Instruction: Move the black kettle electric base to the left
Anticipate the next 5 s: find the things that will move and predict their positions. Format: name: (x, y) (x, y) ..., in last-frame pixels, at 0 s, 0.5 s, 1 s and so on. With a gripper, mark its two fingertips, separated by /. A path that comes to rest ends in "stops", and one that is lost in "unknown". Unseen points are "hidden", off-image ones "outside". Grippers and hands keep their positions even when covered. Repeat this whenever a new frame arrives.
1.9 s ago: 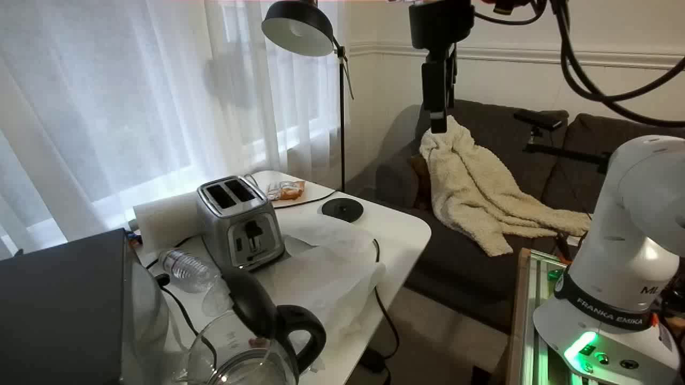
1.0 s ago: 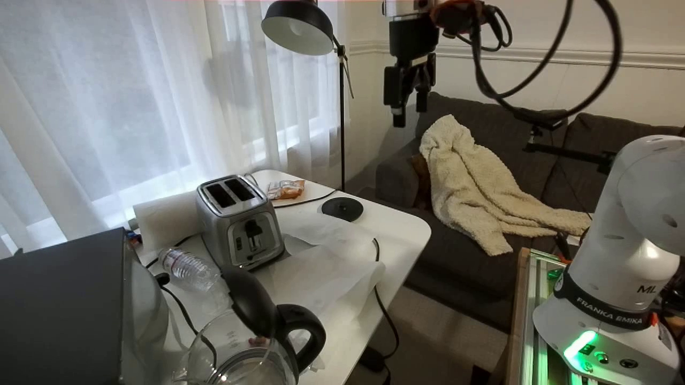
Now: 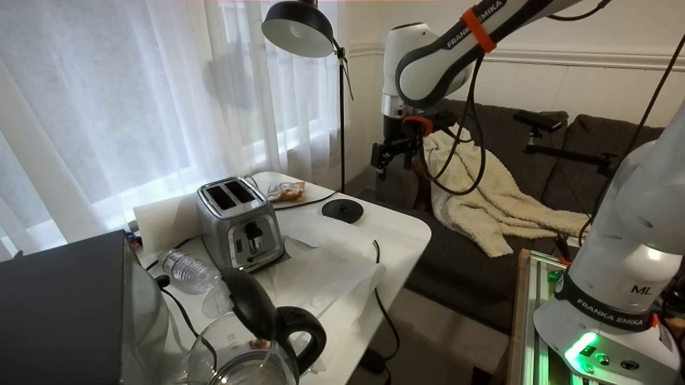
gripper: (406, 168)/(383, 177) (404, 169)/(380, 178) (396, 185)/(372, 193) (384, 204)/(362, 212) (375, 214)/(353, 222) (373, 215)/(350, 223) (376, 218)/(354, 227) (376, 217)/(355, 227) (374, 210)/(352, 219) (370, 208)/(347, 214) (367, 210)/(344, 215)

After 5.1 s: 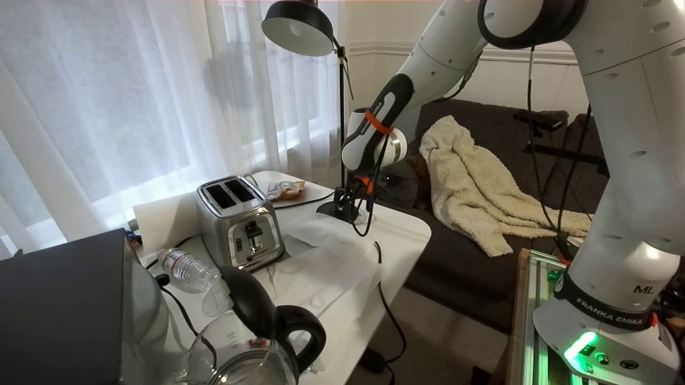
gripper: (367, 210)/(344, 214) (369, 213)/(346, 217) (376, 208)/(352, 213) (383, 204)/(360, 209) (375, 203)/(352, 209) (379, 207)/(356, 214) (379, 212)/(356, 221) (378, 213)/(357, 222) (370, 216)/(358, 222) (365, 218)/(358, 222) (361, 220)/(359, 220)

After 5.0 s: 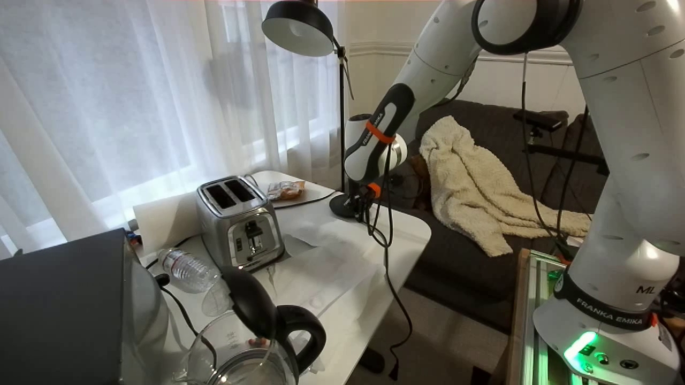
black round kettle base: (349, 205) (336, 201) (331, 199) (337, 202) (352, 213) (362, 221) (358, 225) (348, 254) (327, 258) (301, 263) (286, 274)
gripper: (361, 220)/(359, 220) (352, 214)/(351, 214) (350, 203)/(349, 204) (364, 205)/(364, 206) (391, 215)/(391, 217) (392, 213)/(392, 215) (389, 214)/(389, 216) (379, 241)/(379, 243) (358, 243)/(359, 245) (332, 244)/(332, 246) (313, 255)/(314, 258)

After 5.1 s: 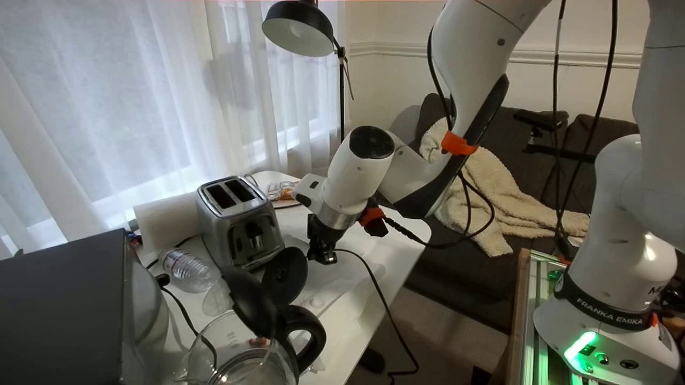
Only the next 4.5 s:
black round kettle base: (284, 276) (267, 282) (261, 291) (255, 298) stops
gripper: (311, 256)/(311, 258) (294, 264)/(295, 266) (289, 284)/(290, 286) (283, 294)/(284, 296) (277, 289)/(282, 297) (271, 280)/(284, 304) (274, 266)/(288, 299) (284, 255)/(296, 291) (304, 257)/(315, 295) (326, 249)/(331, 287)

